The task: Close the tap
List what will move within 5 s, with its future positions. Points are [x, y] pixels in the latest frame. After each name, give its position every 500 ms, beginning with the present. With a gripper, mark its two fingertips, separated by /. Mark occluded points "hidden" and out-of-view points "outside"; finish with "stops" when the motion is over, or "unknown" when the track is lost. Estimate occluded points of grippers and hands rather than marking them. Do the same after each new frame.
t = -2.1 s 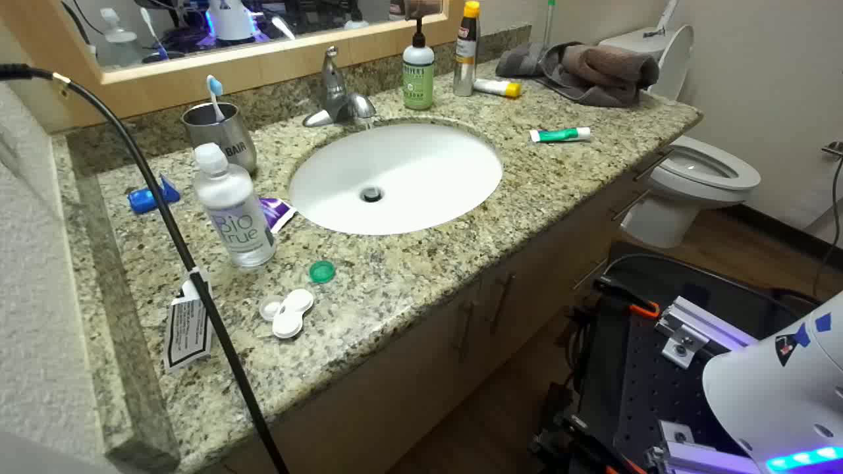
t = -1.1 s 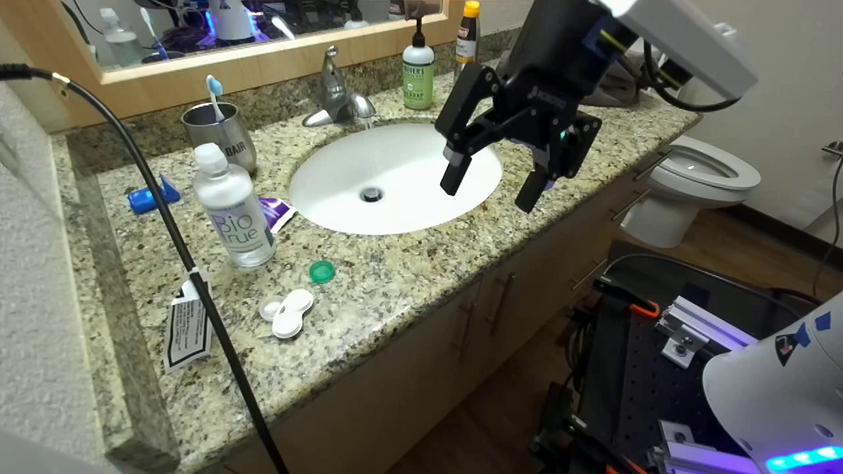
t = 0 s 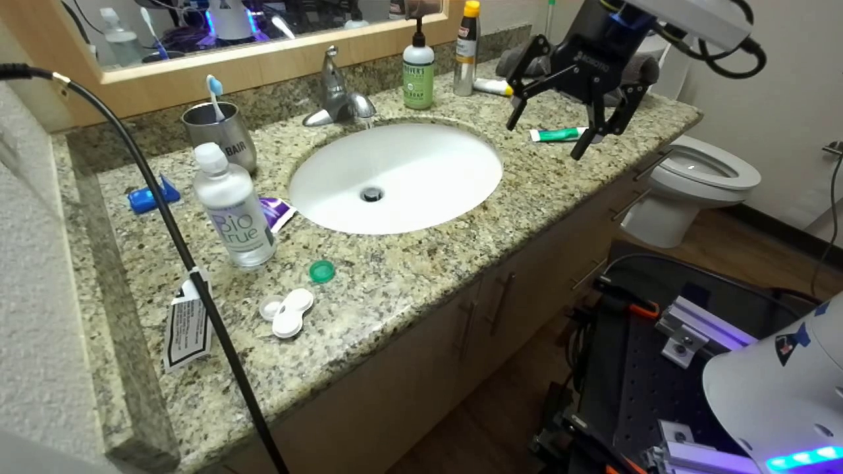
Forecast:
gripper: [571, 157]/[513, 131] [675, 109]/[612, 94] [671, 115]/[607, 101] [659, 112]/[597, 95] [534, 52]/[483, 15] [527, 64]/[479, 29] [434, 15]/outside [432, 15]/outside [389, 8]/outside [374, 2]/outside [354, 16]/outside

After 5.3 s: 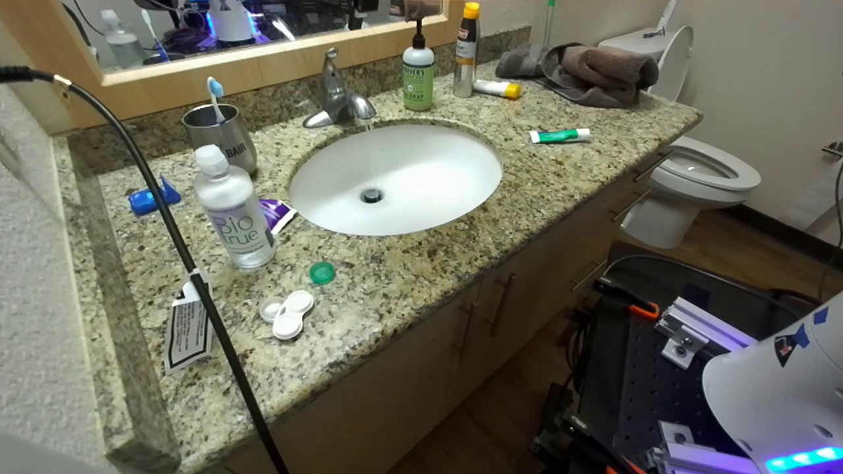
gripper: [354, 24]/outside [357, 44]/[328, 11] [359, 64]/[330, 33] [366, 70]/[336, 40] [383, 76]/[354, 49] [365, 63]/[336, 31] [352, 62]/[322, 29] [355, 81]/[327, 51] [380, 83]/[355, 62] [375, 78]/[352, 55] [351, 56]/[327, 25]

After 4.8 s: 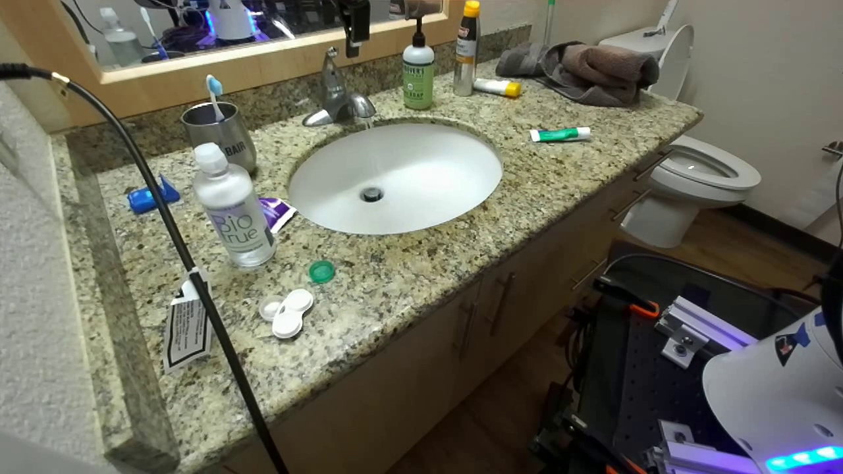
gripper: [352, 55]/[329, 24] [356, 72]/[333, 46] [358, 74]/[335, 48] [362, 71]/[339, 47] [360, 71]/[335, 47] [369, 76]/[345, 54] [343, 61]/[319, 30] [339, 64]/[314, 32] [365, 71]/[343, 48] [371, 72]/[350, 51] [357, 69]/[333, 45]

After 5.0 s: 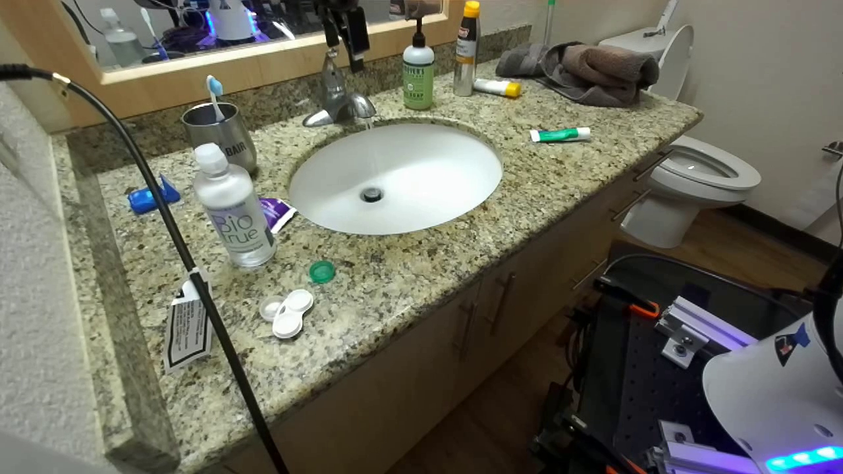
gripper: [357, 69]/[333, 45] [358, 71]/[334, 48] [376, 72]/[353, 55] [371, 70]/[347, 52] [355, 67]/[330, 46] [356, 71]/[332, 48] [354, 72]/[331, 49] [361, 68]/[339, 48] [370, 81]/[349, 63] [328, 40]/[306, 11] [334, 47]/[312, 19]

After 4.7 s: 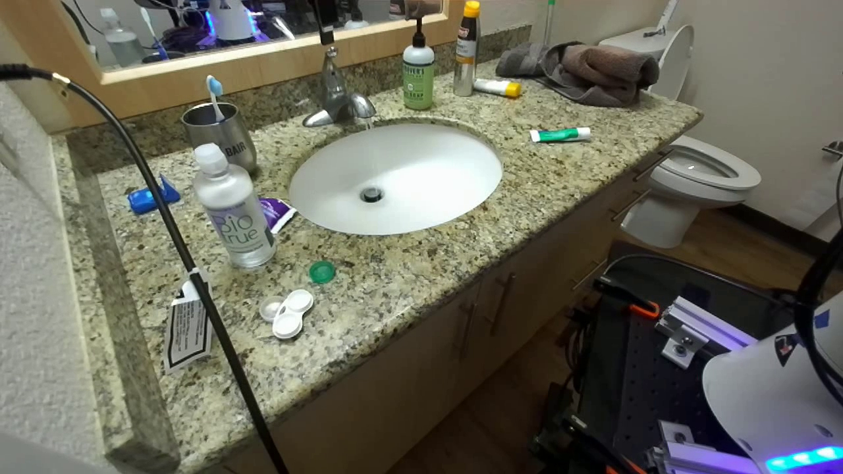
gripper: [327, 41]/[305, 11] [342, 56]/[321, 31] [360, 69]/[339, 49] [374, 83]/[352, 69] [333, 51]/[305, 27] [310, 31]/outside [335, 49]/[308, 22] [368, 67]/[346, 51] [364, 66]/[343, 51] [330, 8]/outside [342, 36]/[319, 18]

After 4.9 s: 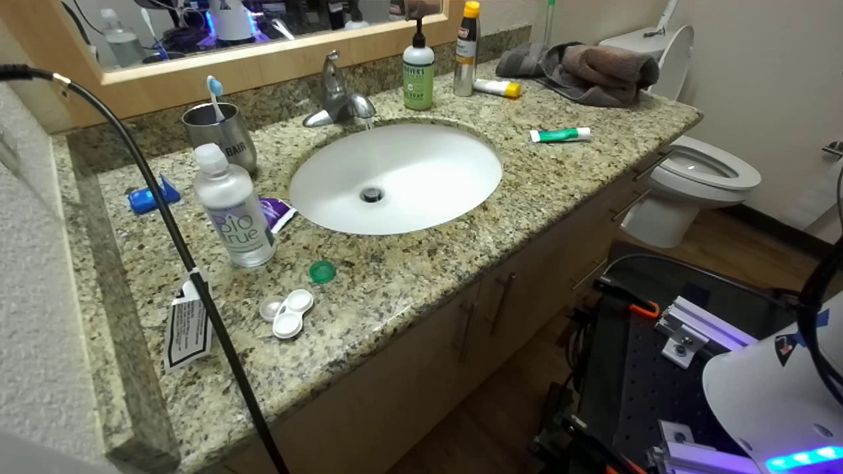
gripper: [338, 27]/[314, 8] [350, 56]/[330, 38] [360, 64]/[340, 50] [362, 63]/[342, 49] [356, 64]/[336, 49] [356, 64]/[336, 50] [361, 64]/[341, 50] [362, 70]/[342, 54] [348, 63]/[328, 42] [365, 74]/[346, 59] [346, 58]/[327, 34]

